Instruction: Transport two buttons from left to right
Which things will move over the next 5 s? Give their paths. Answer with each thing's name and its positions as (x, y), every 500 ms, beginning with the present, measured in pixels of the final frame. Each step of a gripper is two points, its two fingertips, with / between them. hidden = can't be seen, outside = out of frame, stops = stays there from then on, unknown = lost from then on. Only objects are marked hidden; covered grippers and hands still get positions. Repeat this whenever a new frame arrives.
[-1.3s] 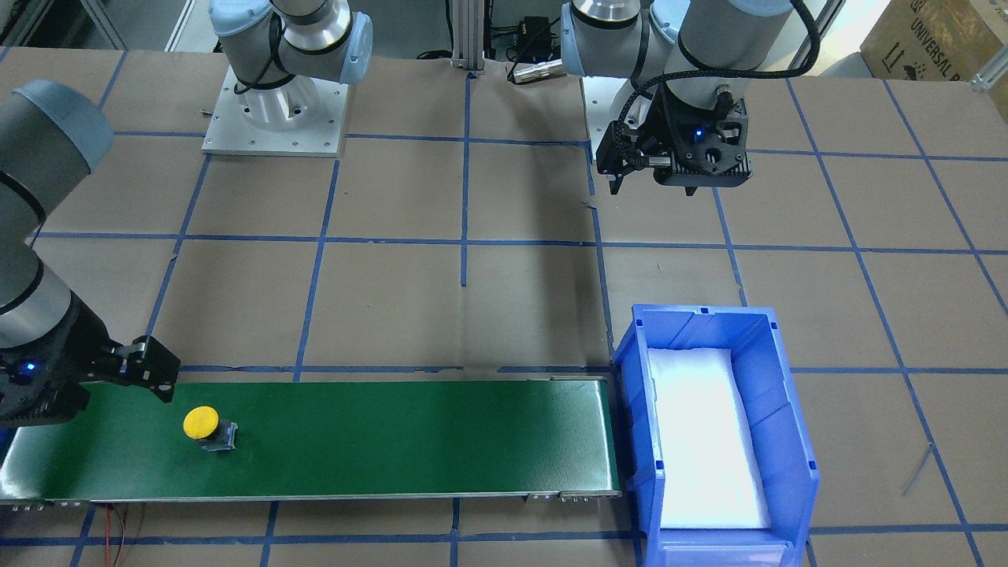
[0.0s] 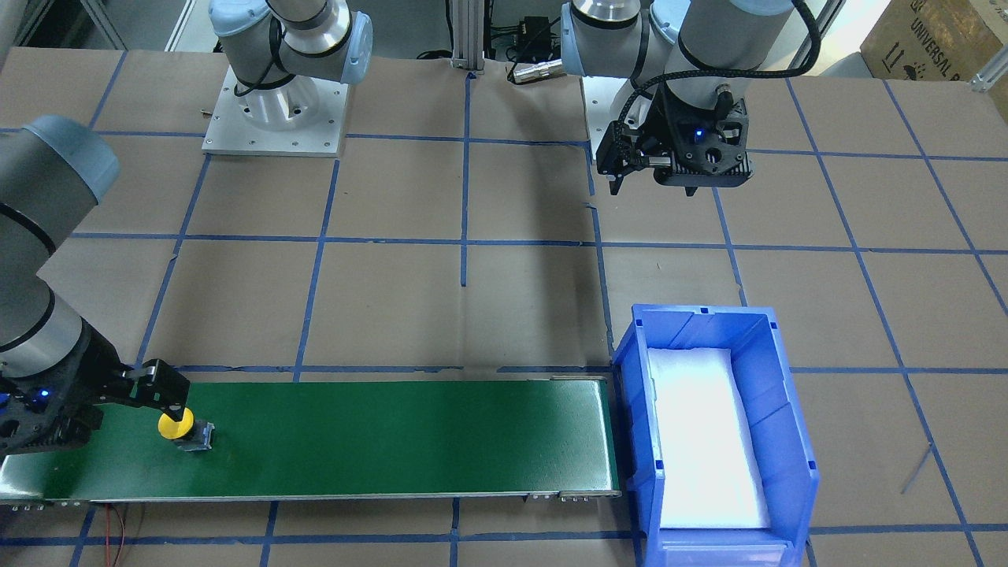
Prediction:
yellow push button: (184, 430) (176, 431) (157, 433) (117, 438) hidden hidden hidden hidden hidden hidden hidden
robot's right gripper: (177, 413)/(101, 421) (195, 420)/(123, 428) (190, 424)/(148, 428) (136, 434)/(105, 438) outside outside outside outside outside outside outside

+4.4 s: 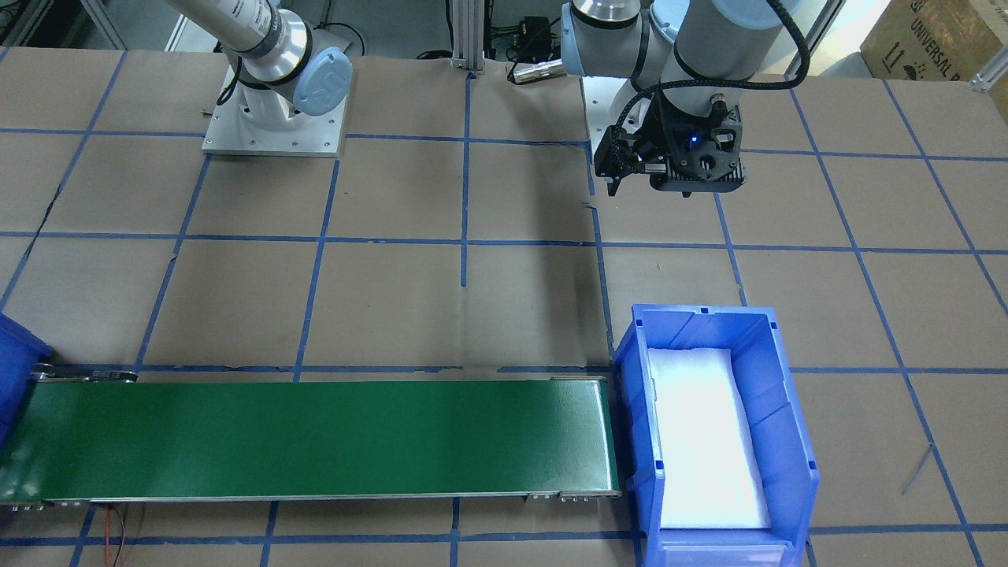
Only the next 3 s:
robot's right gripper: outside outside outside (123, 199)/(26, 206) (277, 205)/(194, 218) (303, 211)/(224, 219) (303, 208)/(224, 215)

